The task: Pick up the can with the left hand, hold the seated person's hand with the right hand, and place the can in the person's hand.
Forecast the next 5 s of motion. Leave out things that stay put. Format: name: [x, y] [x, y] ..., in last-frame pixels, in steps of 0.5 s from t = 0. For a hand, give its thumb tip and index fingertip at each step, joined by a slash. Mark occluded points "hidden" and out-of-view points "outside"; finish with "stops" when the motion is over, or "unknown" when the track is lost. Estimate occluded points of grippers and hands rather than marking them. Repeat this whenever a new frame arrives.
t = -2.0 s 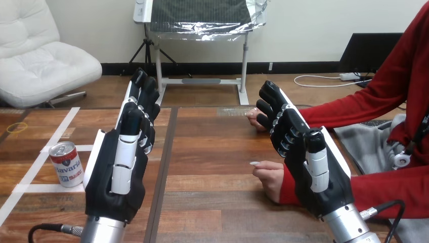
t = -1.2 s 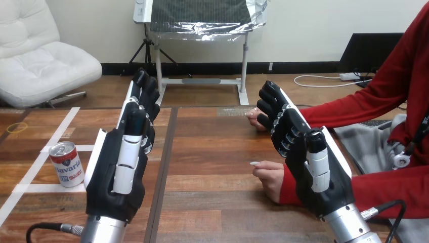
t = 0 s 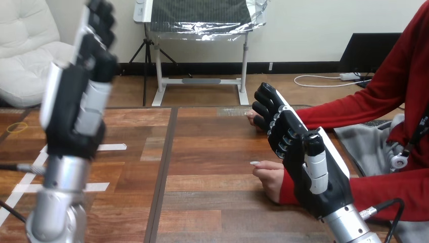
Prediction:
left robot hand: [109, 56]/[96, 0] [99, 51]/[81, 0] [87, 53]/[70, 5] [91, 63]/[55, 18] [106, 79]/[37, 18] [110, 90]/[28, 15] [105, 103]/[24, 32] [96, 115]/[17, 52] [91, 130]/[16, 76] [93, 140]/[20, 93] [94, 142]/[25, 96]

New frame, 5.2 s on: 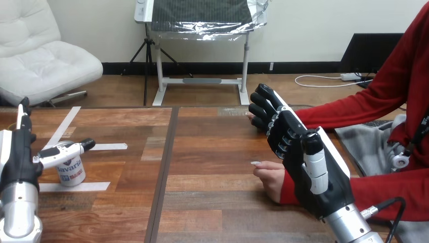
left robot hand: [95, 142]/[26, 97] [95, 144]/[27, 102] [96, 144]/[31, 103] [98, 145]/[34, 105] [100, 145]/[38, 106] [103, 142]/[44, 103] [104, 146]/[46, 108] [106, 150]/[51, 115] [107, 153]/[54, 121] stops

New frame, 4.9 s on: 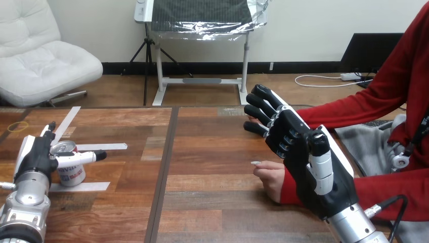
left robot hand: [106, 154]/[54, 122] [105, 158]/[54, 125] [103, 162]/[62, 132] [102, 165]/[68, 139] [101, 166]/[64, 141] [100, 166]/[63, 142] [98, 165]/[63, 142] [95, 165]/[63, 143] [92, 165]/[66, 146] stops

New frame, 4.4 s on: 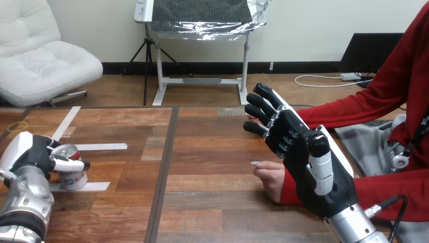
red and white drink can: [70, 167] [69, 168] [69, 168] [72, 168] [76, 168] [80, 166] [86, 154] [85, 136] [86, 120] [87, 121] [88, 127]
left robot hand: [90, 165]/[68, 148] [90, 165]/[68, 148] [90, 166]/[68, 148] [94, 165]/[72, 147] [97, 164]/[75, 146] [101, 161]/[78, 143] [107, 148]/[82, 130] [107, 131]/[83, 111] [108, 116]/[84, 95] [110, 118]/[85, 96] [111, 124]/[87, 100]
right robot hand: [316, 133]/[257, 84] [316, 133]/[257, 84] [316, 133]/[257, 84] [315, 133]/[257, 85] [314, 132]/[258, 87] [313, 132]/[259, 88] [312, 133]/[259, 90] [310, 134]/[258, 91] [291, 145]/[251, 102] [280, 147]/[255, 106] [272, 147]/[261, 108]

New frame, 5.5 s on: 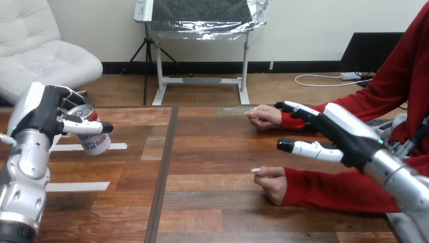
red and white drink can: [90, 130] [92, 125] [93, 121] [93, 120] [94, 119] [96, 119] stops
left robot hand: [113, 128]/[90, 103] [115, 123]/[93, 99] [117, 119]/[96, 96] [117, 117]/[96, 95] [117, 117]/[97, 94] [119, 117]/[99, 93] stops
right robot hand: [278, 144]/[275, 105] [281, 149]/[282, 112] [288, 163]/[292, 124] [300, 180]/[301, 138] [304, 190]/[305, 149] [308, 191]/[306, 151] [311, 195]/[306, 155] [314, 201]/[308, 158] [316, 203]/[311, 158] [321, 205]/[313, 156] [317, 200]/[310, 152]
human hand (nearer to camera) on the right: [252, 171]/[256, 179] [252, 170]/[256, 178] [254, 168]/[258, 177] [255, 166]/[259, 175] [256, 166]/[259, 175] [255, 165]/[259, 174] [253, 160]/[258, 168] [247, 160]/[254, 168] [246, 162]/[253, 171] [245, 160]/[252, 168] [246, 155]/[253, 163]

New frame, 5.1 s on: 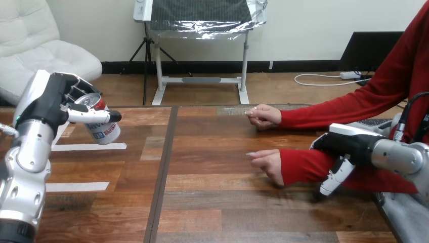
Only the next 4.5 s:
red and white drink can: [98, 119] [99, 119] [99, 119] [99, 119] [99, 119] [100, 117] [102, 116] [112, 114] [122, 112] [129, 109]
left robot hand: [121, 116]/[101, 94] [121, 117]/[102, 94] [121, 117]/[102, 94] [121, 116]/[102, 93] [121, 116]/[102, 93] [123, 115]/[103, 92] [125, 113]/[105, 90] [134, 111]/[114, 89] [144, 109]/[125, 87] [151, 107]/[131, 83]
right robot hand: [316, 199]/[309, 151] [310, 197]/[306, 148] [308, 196]/[306, 148] [306, 192]/[306, 147] [306, 191]/[307, 146] [306, 190]/[307, 145] [306, 189]/[307, 144] [305, 188]/[306, 143] stops
human hand (nearer to camera) on the right: [246, 154]/[253, 162] [246, 152]/[252, 160] [246, 150]/[252, 158] [248, 146]/[254, 155] [250, 144]/[255, 153] [251, 142]/[256, 151] [251, 140]/[257, 149] [250, 138]/[256, 147] [249, 136]/[255, 147] [247, 134]/[251, 150]

